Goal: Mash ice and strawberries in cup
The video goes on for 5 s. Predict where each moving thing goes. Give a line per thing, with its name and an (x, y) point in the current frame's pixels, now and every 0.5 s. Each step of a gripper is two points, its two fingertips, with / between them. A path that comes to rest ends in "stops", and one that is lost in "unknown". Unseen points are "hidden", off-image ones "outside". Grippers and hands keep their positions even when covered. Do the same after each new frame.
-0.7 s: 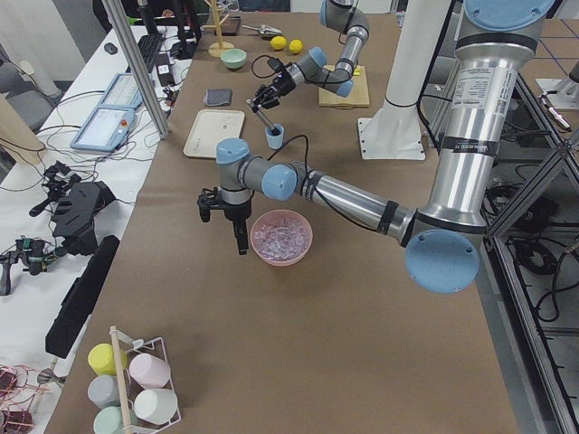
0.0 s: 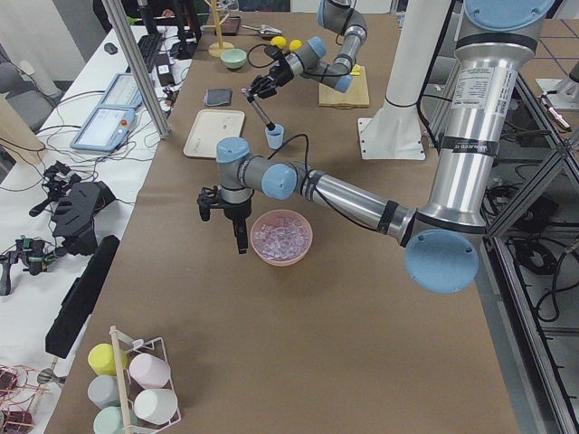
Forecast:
metal muddler with black tip: (259, 109) (253, 90) (248, 71) (248, 56) (262, 53) (268, 54) (271, 57) (273, 60) (273, 65) stops
robot's left gripper: (243, 253)/(239, 232) (241, 250)/(237, 229) (228, 235)/(227, 214) (221, 220)/(224, 200) (222, 214)/(228, 195) (223, 209)/(230, 191) (221, 207)/(229, 189) stops
robot's right gripper: (246, 100)/(243, 98) (231, 74)/(228, 72) (218, 61)/(217, 59) (233, 52)/(234, 50) (249, 53)/(250, 50) (261, 61)/(261, 57) (263, 65)/(263, 62) (263, 66)/(263, 63) (260, 64)/(261, 58) (257, 62)/(259, 51) (262, 41)/(263, 30)

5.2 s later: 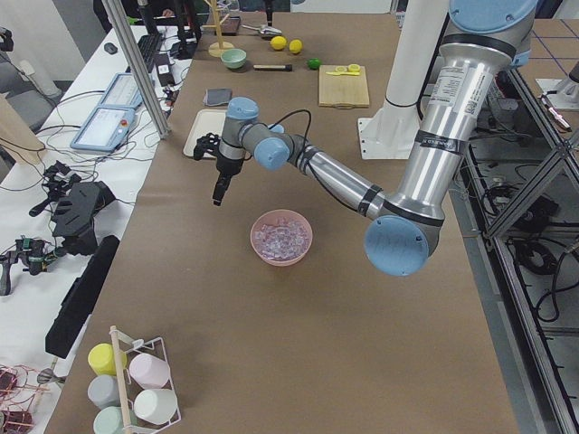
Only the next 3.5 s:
robot's left gripper: (217, 205)/(225, 188) (198, 211)/(207, 192) (195, 241)/(205, 218) (190, 262)/(199, 235) (197, 281)/(207, 251) (214, 294)/(223, 263) stops
robot's right gripper: (270, 26)/(270, 15) (290, 4)/outside stops

